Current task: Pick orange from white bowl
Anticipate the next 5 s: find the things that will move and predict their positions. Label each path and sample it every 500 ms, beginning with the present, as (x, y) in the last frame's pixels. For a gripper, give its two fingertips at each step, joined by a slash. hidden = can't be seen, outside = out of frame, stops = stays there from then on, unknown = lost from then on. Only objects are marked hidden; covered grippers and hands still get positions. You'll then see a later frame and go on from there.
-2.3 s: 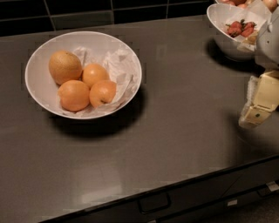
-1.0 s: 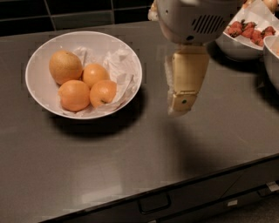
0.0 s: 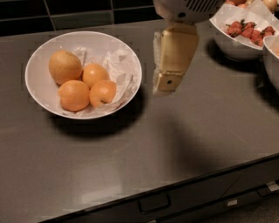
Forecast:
robot gripper: (160, 93)/(153, 0) (139, 68)/(143, 0) (124, 54)/(133, 0) (114, 50)/(124, 0) (99, 72)/(111, 5) (93, 83)/(100, 17) (84, 84)/(90, 22) (77, 80)/(83, 23) (69, 80)/(82, 26) (65, 80)/(85, 28) (56, 80)/(87, 35)

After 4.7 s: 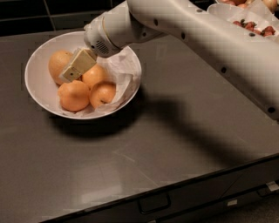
robot gripper: (64, 80)/(85, 29) (55, 80)/(86, 35) (51, 79)/(83, 36) (47, 80)/(80, 38) (47, 80)/(79, 40) (50, 82)/(81, 45) (51, 82)/(82, 46) (51, 84)/(81, 47) (49, 84)/(79, 46) (47, 83)/(78, 46) (46, 82)/(77, 46)

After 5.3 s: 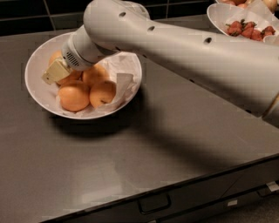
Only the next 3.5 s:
large orange: (65, 68) (65, 68) (65, 68) (64, 68) (63, 69) (62, 70) (63, 68) (61, 62)
robot gripper: (46, 81)/(76, 46) (46, 81)/(75, 47) (46, 81)/(74, 48) (48, 80)/(73, 53) (48, 80)/(71, 57) (47, 81)/(71, 58) (47, 79)/(71, 56) (45, 72)/(69, 49)

